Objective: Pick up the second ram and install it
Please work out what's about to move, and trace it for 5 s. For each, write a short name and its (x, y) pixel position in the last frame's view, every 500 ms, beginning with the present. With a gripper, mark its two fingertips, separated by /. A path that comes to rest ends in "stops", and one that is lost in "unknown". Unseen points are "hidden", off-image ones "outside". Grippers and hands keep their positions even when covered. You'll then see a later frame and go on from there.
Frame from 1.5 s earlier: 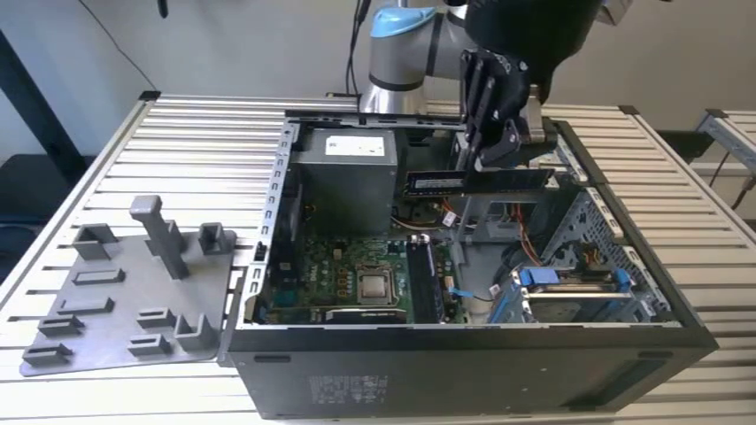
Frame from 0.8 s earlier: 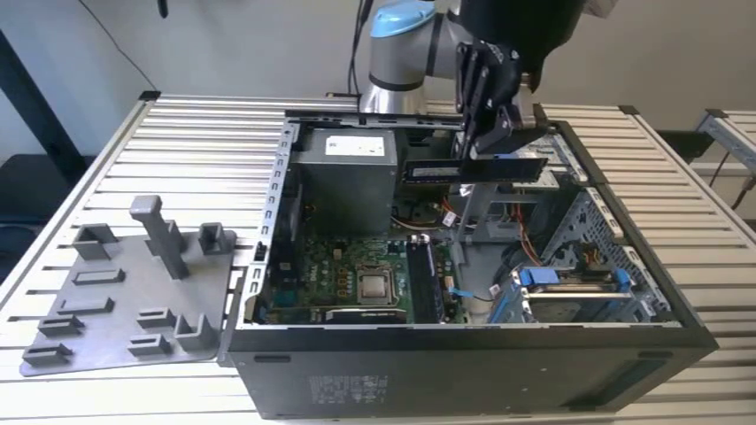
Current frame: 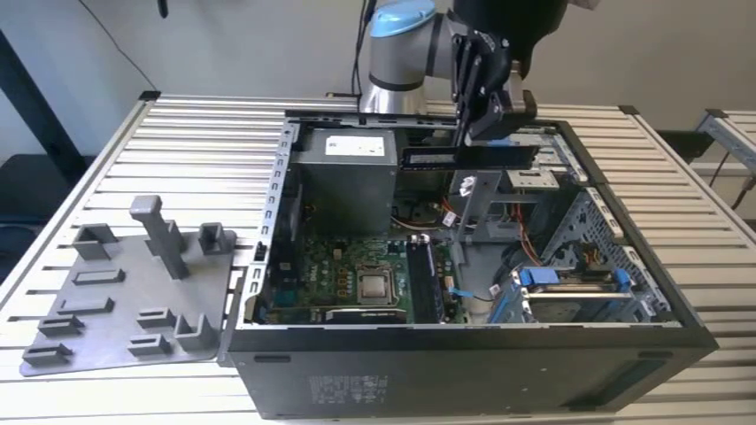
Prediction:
RAM stick: (469, 158) (467, 153) (464, 147) (462, 142) (459, 137) stops
gripper: (463, 156)/(464, 159) (460, 149)/(461, 151) (457, 142)/(459, 145) (455, 136)/(456, 138) (454, 132)/(455, 134) stops

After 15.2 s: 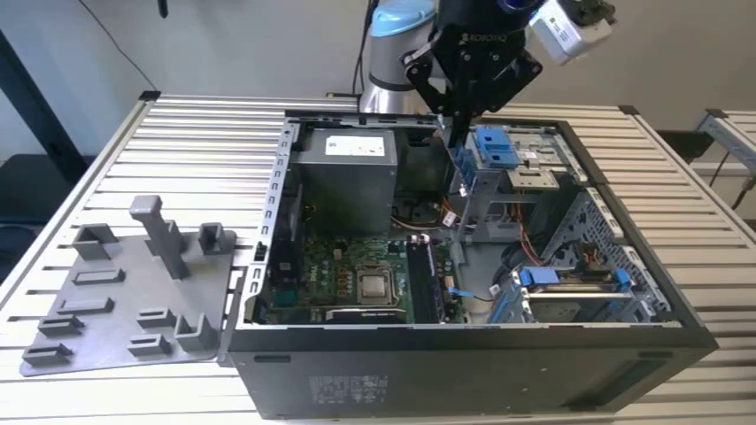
RAM stick: (455, 145) (455, 147) (455, 148) (455, 149) (455, 149) (455, 150) (455, 154) (455, 158) (455, 163) (455, 167) (456, 171)
gripper: (455, 141)/(451, 141) (455, 142)/(451, 142) (455, 142)/(451, 142) (455, 143)/(451, 143) (455, 143)/(451, 143) (455, 144)/(451, 144) (455, 147)/(451, 147) (455, 153)/(451, 152) (455, 158)/(452, 158) (456, 164)/(452, 164) (456, 170)/(452, 170)

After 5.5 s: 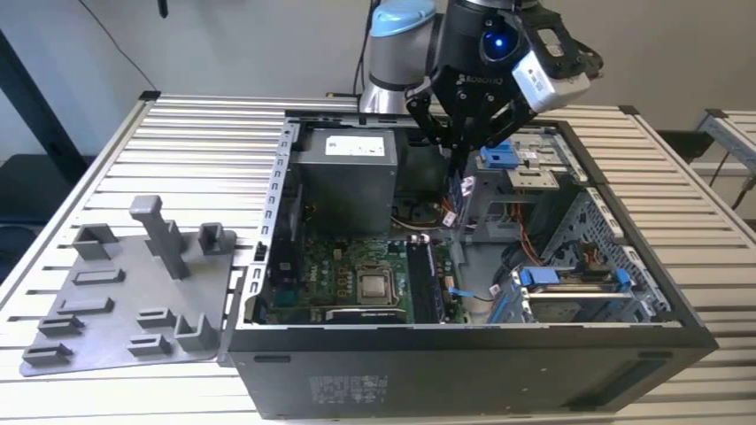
RAM stick: (456, 176) (456, 176) (456, 178) (455, 182) (453, 187) (452, 191) (447, 199) (442, 205) (441, 211) (439, 217) (436, 221)
gripper: (455, 171)/(452, 171) (455, 171)/(452, 171) (455, 171)/(452, 171) (455, 176)/(451, 176) (454, 181)/(450, 181) (452, 186)/(448, 186) (448, 192)/(444, 192) (443, 198)/(440, 198) (441, 204)/(438, 204) (438, 209)/(435, 209) (436, 214)/(433, 214)

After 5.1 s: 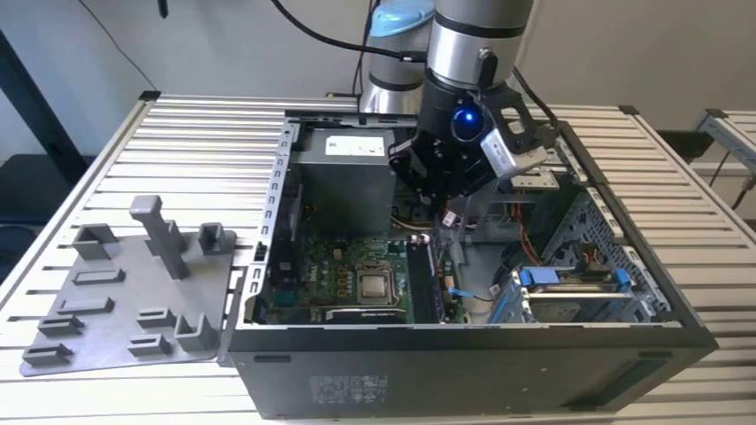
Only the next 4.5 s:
RAM stick: (436, 222) (435, 224) (432, 230) (429, 235) (426, 239) (423, 245) (421, 250) (420, 255) (418, 260) (417, 266)
gripper: (436, 214)/(432, 214) (435, 215)/(432, 215) (432, 220)/(429, 220) (430, 225)/(427, 225) (428, 230)/(425, 230) (425, 235)/(422, 235) (423, 240)/(419, 240) (421, 247)/(418, 247) (422, 255)/(419, 255) (422, 260)/(419, 260)

